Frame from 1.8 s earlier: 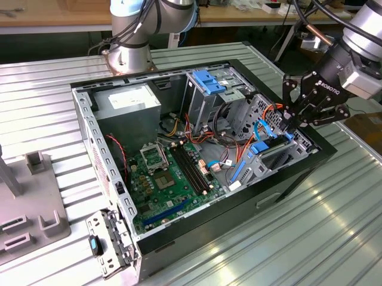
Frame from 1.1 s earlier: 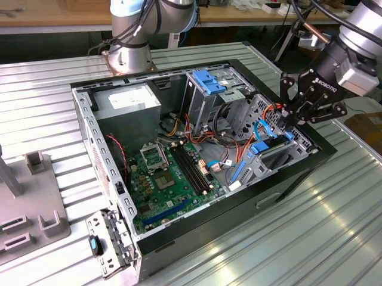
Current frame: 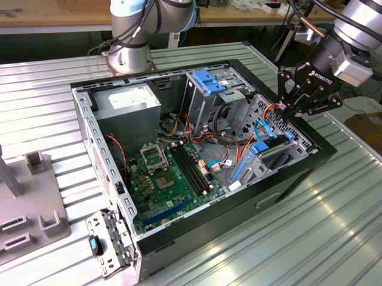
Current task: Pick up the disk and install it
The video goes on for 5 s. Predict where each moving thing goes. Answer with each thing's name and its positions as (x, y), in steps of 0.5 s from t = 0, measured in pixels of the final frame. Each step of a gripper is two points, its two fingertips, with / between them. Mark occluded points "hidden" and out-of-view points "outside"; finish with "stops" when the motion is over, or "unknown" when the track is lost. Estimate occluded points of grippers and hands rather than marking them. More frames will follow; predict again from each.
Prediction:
black SATA power connector: (282, 118) (282, 117) (284, 117) (287, 116) (291, 115) (297, 112) (301, 110) (301, 107) (299, 104) stops
gripper: (280, 116)/(285, 119) (281, 117)/(286, 119) (282, 118)/(288, 120) (286, 117)/(292, 119) (290, 116)/(296, 117) (296, 114)/(301, 115) (299, 110)/(305, 111) (296, 105)/(302, 106) (297, 103)/(303, 104) (295, 104)/(301, 105) (296, 106)/(301, 106)

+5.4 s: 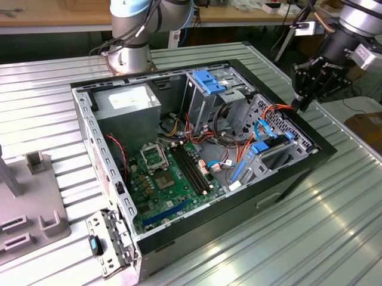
black SATA power connector: (297, 107) (296, 105) (296, 105) (296, 105) (294, 105) (293, 105) (291, 105) (287, 107) stops
gripper: (296, 106)/(301, 107) (294, 103)/(299, 104) (294, 104)/(299, 105) (294, 104)/(299, 105) (295, 104)/(298, 105) (296, 101)/(299, 102) (291, 103)/(293, 104) (287, 105)/(290, 105) stops

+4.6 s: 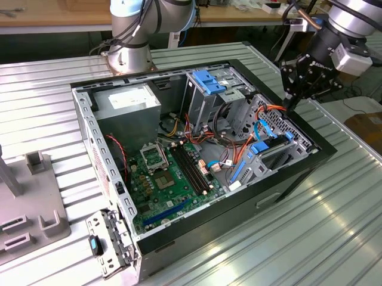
black SATA power connector: (286, 107) (287, 108) (287, 108) (288, 108) (288, 108) (288, 109) (288, 110) (287, 113) (286, 116) (286, 119) (286, 124)
gripper: (287, 105)/(290, 106) (288, 105)/(290, 106) (288, 105)/(291, 106) (289, 105)/(291, 106) (289, 105)/(291, 106) (290, 105)/(292, 107) (290, 106)/(292, 107) (287, 107)/(289, 109) (287, 112)/(290, 114) (289, 117)/(291, 119) (288, 121)/(291, 123)

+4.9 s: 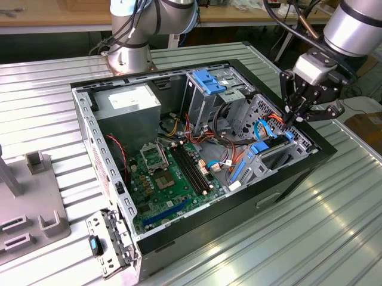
black SATA power connector: (286, 123) (286, 125) (286, 127) (285, 129) (283, 129) (281, 130) (280, 131) stops
gripper: (288, 121)/(291, 123) (289, 121)/(291, 123) (289, 125)/(292, 127) (287, 127)/(289, 128) (285, 127)/(287, 129) (284, 126)/(286, 128) (282, 127)/(284, 129) (281, 129)/(284, 131) stops

